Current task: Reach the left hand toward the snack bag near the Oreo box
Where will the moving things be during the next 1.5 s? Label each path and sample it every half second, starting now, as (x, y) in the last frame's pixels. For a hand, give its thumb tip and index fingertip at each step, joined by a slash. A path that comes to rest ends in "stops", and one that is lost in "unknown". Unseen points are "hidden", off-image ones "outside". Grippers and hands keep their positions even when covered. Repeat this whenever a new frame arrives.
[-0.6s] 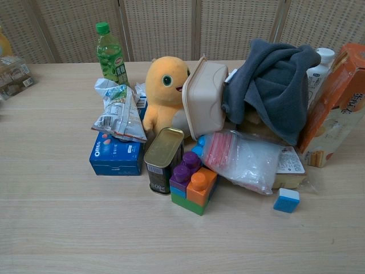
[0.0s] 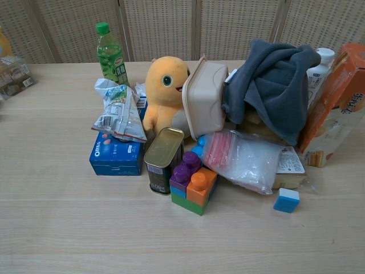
white snack bag: (119, 112) (119, 112) (119, 112) (128, 113)
left robot hand: outside (22, 112)/(63, 54) (83, 117)/(119, 66) (109, 125)/(148, 77)

